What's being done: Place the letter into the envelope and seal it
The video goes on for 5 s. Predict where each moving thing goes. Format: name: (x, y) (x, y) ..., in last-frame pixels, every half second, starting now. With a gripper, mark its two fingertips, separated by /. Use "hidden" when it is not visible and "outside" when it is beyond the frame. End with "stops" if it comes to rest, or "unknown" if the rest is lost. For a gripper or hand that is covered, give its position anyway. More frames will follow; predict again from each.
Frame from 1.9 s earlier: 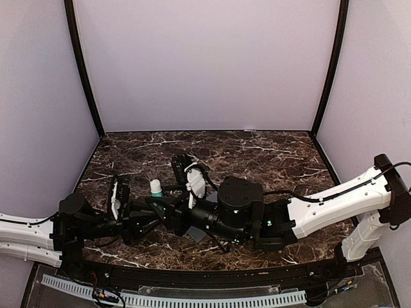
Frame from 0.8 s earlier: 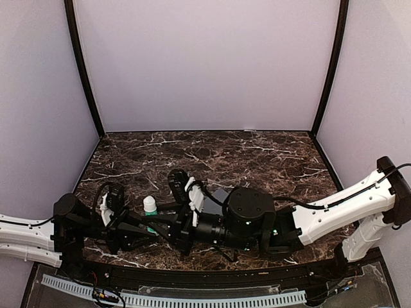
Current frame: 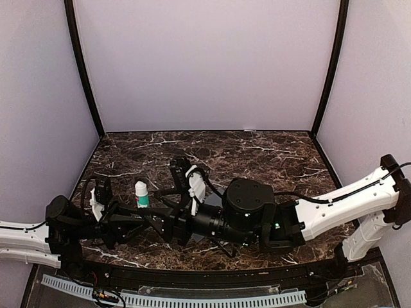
green and white glue stick: (143, 201) (146, 195) (148, 208) (139, 211) (141, 205) (150, 198) (153, 210) (147, 226) (143, 204) (142, 196) (145, 197)
robot's left gripper: (151, 215)/(149, 221) (153, 208)/(152, 214) (154, 219)/(152, 225) (150, 239)/(144, 245) (151, 213)/(149, 219) (156, 210)/(155, 215) (161, 222)/(160, 228) (158, 241)/(153, 248) (154, 219)/(151, 225) (153, 208)/(152, 214) (155, 209)/(154, 214)
robot's right gripper: (139, 212)/(154, 196) (133, 200)/(144, 193) (140, 207)/(144, 203) (134, 226)/(135, 220) (136, 216)/(145, 201) (136, 197)/(144, 192) (140, 210)/(144, 205) (138, 234)/(137, 223) (145, 224)/(151, 207) (135, 204)/(147, 193) (139, 201)/(143, 197)

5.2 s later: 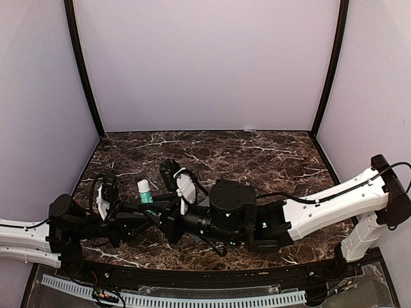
green and white glue stick: (147, 199) (151, 220) (164, 219) (177, 222) (177, 232) (176, 228) (178, 207) (183, 183) (184, 177) stops
robot's left gripper: (156, 215)/(155, 220) (157, 243)/(151, 249) (160, 222)/(147, 240) (166, 215)/(160, 232) (173, 217)/(170, 229) (175, 222)/(174, 226) (173, 197)/(174, 199) (177, 171)/(178, 170) (178, 169)/(178, 168) stops
robot's right gripper: (140, 207)/(145, 203) (143, 234)/(144, 228) (164, 216)/(165, 211) (176, 235)/(178, 230) (173, 243)/(175, 237) (173, 242)/(176, 234) (182, 228)/(193, 208) (176, 203)/(192, 182) (173, 185)/(187, 171) (176, 181)/(185, 173) (178, 178)/(184, 173)

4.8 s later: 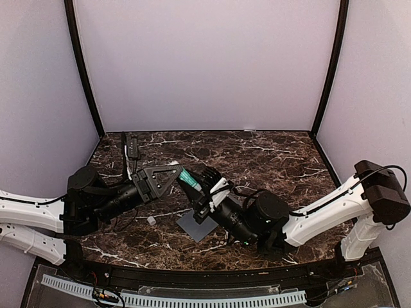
green and white glue stick: (186, 177) (185, 178) (200, 179) (219, 186) (227, 201) (229, 205) (229, 206) (232, 205) (236, 204) (240, 203) (244, 206)
small white glue cap: (152, 220) (152, 220) (152, 220) (152, 220) hidden hidden hidden hidden hidden hidden (192, 219)
robot's left gripper: (180, 169)/(181, 168) (180, 169)/(181, 168) (171, 175)/(175, 175) (151, 199)/(159, 199) (145, 226)/(157, 224) (143, 224)/(157, 221) (143, 224)/(156, 220) (146, 221)/(156, 217) (152, 219)/(158, 217) (172, 219)/(178, 220) (191, 218)/(196, 220)
robot's right gripper: (178, 179)/(184, 173) (178, 178)/(184, 172) (190, 178)/(196, 173) (215, 191)/(220, 186) (222, 204)/(227, 200) (223, 206)/(227, 202) (222, 207)/(227, 203) (223, 209)/(227, 205) (223, 210)/(227, 206) (233, 205)/(238, 201) (240, 207)/(243, 202)

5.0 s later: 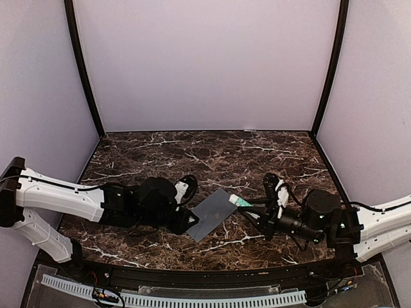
green and white glue stick: (245, 207) (241, 220) (240, 231) (239, 237) (231, 242) (227, 241) (222, 243) (217, 247) (214, 250) (214, 248) (215, 246)
small white glue cap: (192, 219) (201, 223) (204, 226) (203, 229) (203, 235) (202, 239) (199, 243) (195, 247) (195, 252) (198, 250) (199, 250)
robot's left gripper: (192, 217)/(197, 220) (205, 220)/(208, 224) (210, 227)/(211, 232) (208, 229)/(208, 235) (209, 236)/(208, 242) (208, 240)/(206, 246) (207, 242)/(205, 248) (202, 248)/(200, 253) (200, 253)/(200, 258) (204, 252)/(203, 256) (206, 251)/(206, 255)
robot's right gripper: (239, 207)/(243, 203) (235, 222)/(237, 216) (236, 238)/(236, 231) (235, 243)/(234, 236) (227, 248)/(226, 241) (224, 246)/(223, 239) (219, 246)/(218, 239) (212, 251)/(212, 245) (209, 256)/(208, 250) stops

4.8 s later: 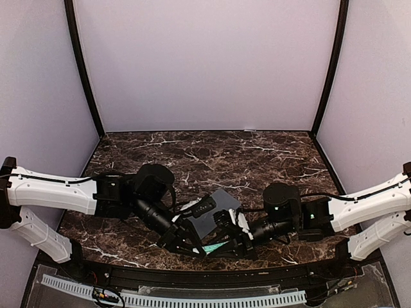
green and white glue stick: (215, 247) (216, 244) (217, 243) (221, 238) (228, 230) (230, 229) (230, 230) (230, 229) (227, 219) (224, 208) (219, 190)
small white glue cap: (198, 250) (200, 249) (201, 249) (204, 244) (210, 236) (211, 236) (211, 236) (211, 235) (209, 225) (208, 213) (206, 200)
robot's left gripper: (205, 252)/(204, 256) (209, 250)/(207, 254) (208, 252)/(206, 255) (212, 245)/(210, 249) (219, 234)/(217, 240) (219, 234)/(217, 240) (219, 234)/(217, 240) (219, 235)/(217, 240) (217, 224)/(217, 230) (215, 210)/(216, 216) (214, 192)/(217, 198)
robot's right gripper: (208, 255)/(207, 248) (210, 253)/(208, 246) (208, 254)/(205, 246) (212, 249)/(210, 240) (217, 244)/(214, 228) (227, 235)/(226, 226) (227, 239)/(225, 226) (227, 237)/(225, 230) (218, 224)/(219, 218) (214, 205)/(216, 202) (224, 172)/(237, 166)

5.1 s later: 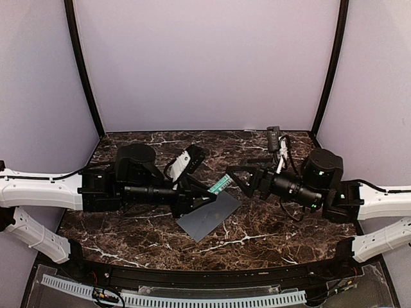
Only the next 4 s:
green and white glue stick: (218, 187) (183, 184) hidden hidden hidden (152, 205) stops
small white glue cap: (206, 198) hidden hidden hidden hidden (150, 213) stops
robot's left gripper: (212, 192)/(215, 198) (182, 189)/(187, 191) (152, 202)/(158, 203) (149, 211)/(156, 211) (144, 208)/(160, 209) (116, 165)/(141, 164) (88, 169)/(111, 168) (85, 162)/(107, 162) (83, 164)/(105, 163)
robot's right gripper: (228, 168)/(241, 162) (243, 169)/(261, 164) (236, 181)/(256, 175) (237, 181)/(257, 175) (239, 181)/(261, 172) (275, 145)/(300, 143) (299, 149)/(323, 152) (297, 148)/(320, 150) (297, 149)/(320, 151)

